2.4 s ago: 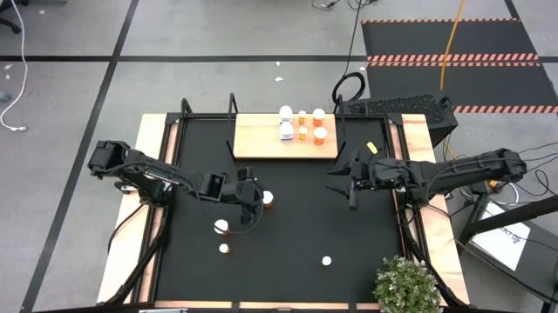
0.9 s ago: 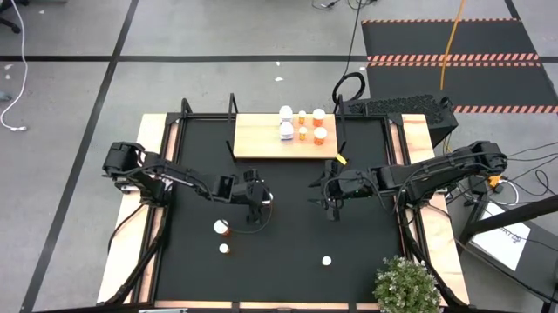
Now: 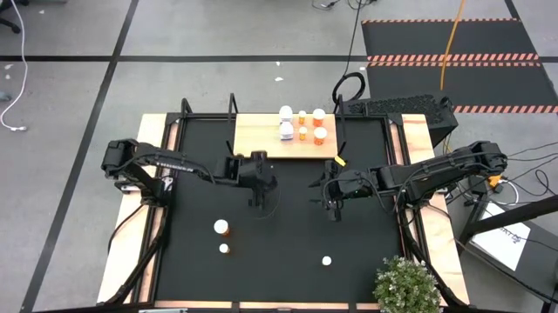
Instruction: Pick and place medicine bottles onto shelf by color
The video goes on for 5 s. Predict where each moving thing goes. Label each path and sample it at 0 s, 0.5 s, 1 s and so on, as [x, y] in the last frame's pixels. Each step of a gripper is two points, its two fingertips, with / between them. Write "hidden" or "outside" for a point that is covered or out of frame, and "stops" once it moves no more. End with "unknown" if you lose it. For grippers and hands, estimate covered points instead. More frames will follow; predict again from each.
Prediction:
left gripper: [269, 192]/[269, 179] [269, 155]/[265, 143] [269, 118]/[262, 107] [271, 116]/[264, 105] [271, 119]/[264, 108] [271, 121]/[264, 110] [271, 122]/[264, 110] [272, 123]/[263, 110] [270, 126]/[259, 109] [262, 142]/[255, 124] [253, 177]/[251, 158]

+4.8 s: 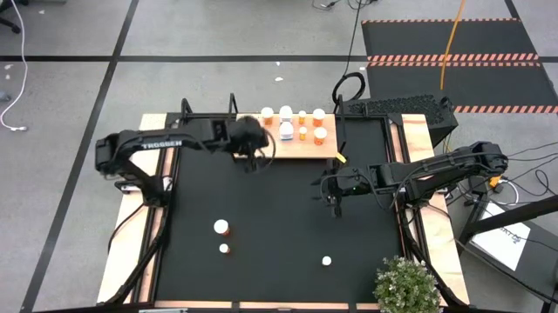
large orange pill bottle: [221, 228] [221, 228] hidden hidden hidden [221, 228] [221, 228] hidden [242, 198] [254, 169] [263, 147]
left gripper: [255, 163]/[253, 143] [250, 200]/[249, 180] [255, 222]/[255, 202] [241, 232]/[244, 211] [221, 240]/[227, 219] [221, 237]/[226, 221] [221, 234]/[225, 222] [226, 226]/[231, 214] [241, 205]/[245, 193] [255, 176]/[256, 164] [265, 155]/[263, 143]
right gripper: [312, 198]/[310, 183] [316, 220]/[315, 204] [325, 247]/[322, 232] [322, 253]/[319, 237] [316, 252]/[314, 237] stops

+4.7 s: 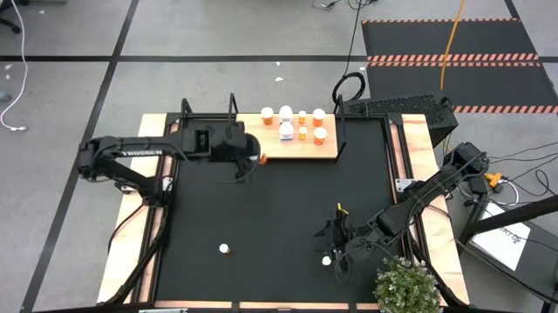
large orange pill bottle: [259, 157] [266, 141] [271, 130] [273, 131] [274, 131] [275, 131] [273, 131] hidden [269, 133] stops
left gripper: [260, 164]/[260, 152] [268, 149]/[265, 137] [273, 139]/[269, 127] [275, 139]/[271, 127] [276, 140]/[272, 128] [277, 141]/[272, 126] [276, 142]/[269, 123] [268, 156]/[264, 137] [271, 197]/[271, 178] [278, 220]/[279, 201] [283, 227]/[284, 208]
right gripper: [315, 251]/[313, 236] [315, 251]/[314, 236] [317, 253]/[315, 237] [317, 253]/[315, 237] [317, 253]/[315, 238] [317, 253]/[315, 238] [317, 253]/[315, 238] [326, 266]/[321, 251] stops

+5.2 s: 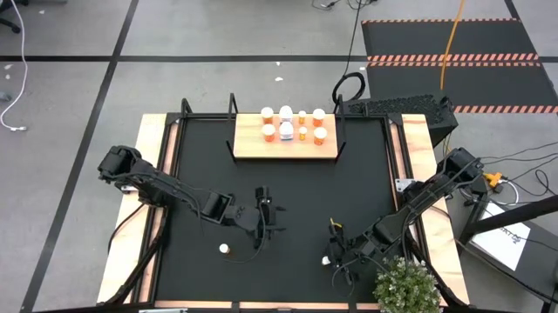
small amber pill bottle: [326, 261] [326, 261] [326, 261] [326, 261] [326, 261] [325, 262] [312, 255] [303, 225] [308, 199] [308, 192] [306, 192]
left gripper: [285, 230]/[286, 210] [285, 230]/[286, 210] [286, 230]/[287, 210] [286, 230]/[287, 210] [287, 230]/[288, 210] [287, 230]/[288, 210] [288, 230]/[288, 210] [289, 216]/[287, 195] [291, 202]/[290, 182] [301, 203]/[300, 184] [305, 204]/[305, 185]
right gripper: [328, 270]/[322, 253] [328, 269]/[322, 254] [327, 266]/[323, 257] [327, 266]/[323, 257] [327, 266]/[323, 257] [326, 267]/[321, 258] [313, 260]/[310, 251] [304, 230]/[301, 222] [310, 204]/[307, 195] [309, 198]/[307, 188] [307, 197]/[306, 187]

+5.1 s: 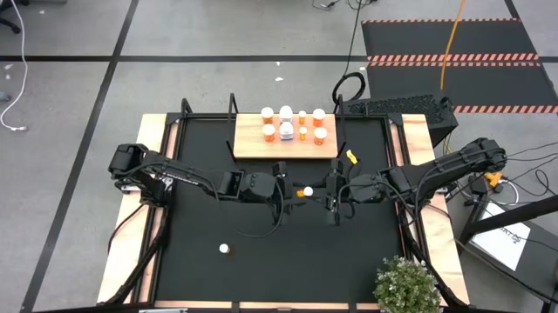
left gripper: [306, 203]/[305, 184] [303, 198]/[303, 188] [301, 197]/[301, 187] [300, 201]/[300, 190] [301, 203]/[301, 191] [302, 203]/[302, 191] [297, 200]/[296, 186] [291, 197]/[289, 179] [285, 193]/[281, 173] [290, 196]/[288, 176] [294, 197]/[294, 177]
right gripper: [307, 197]/[306, 187] [307, 197]/[306, 187] [307, 200]/[307, 183] [306, 205]/[306, 185] [303, 206]/[302, 188] [301, 203]/[301, 191] [299, 200]/[300, 190] [298, 197]/[299, 187] [296, 194]/[298, 184] stops

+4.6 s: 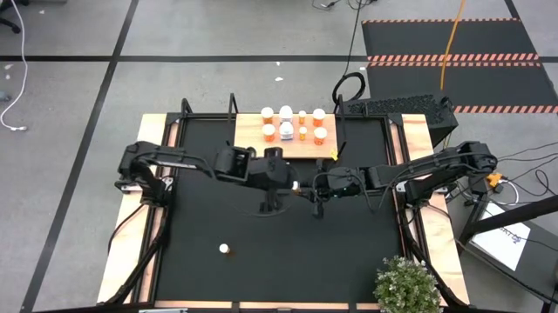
small amber pill bottle: [296, 187] [296, 188] [296, 189] [296, 189] [296, 189] [296, 189] [295, 189] [293, 189] [288, 181] [271, 142] [255, 104]
left gripper: [292, 197]/[290, 177] [295, 197]/[295, 177] [295, 197]/[296, 178] [296, 195]/[297, 181] [296, 194]/[297, 184] [296, 194]/[297, 184] [295, 194]/[297, 184] [293, 194]/[295, 185] [288, 187]/[289, 178] [273, 148]/[270, 139] [259, 110]/[253, 102]
right gripper: [294, 194]/[296, 184] [294, 194]/[296, 184] [294, 195]/[296, 185] [294, 195]/[296, 185] [294, 195]/[296, 185] [294, 196]/[296, 184] [295, 198]/[297, 182] [297, 198]/[298, 181] [302, 198]/[302, 180] [315, 194]/[315, 175] [314, 190]/[316, 171]

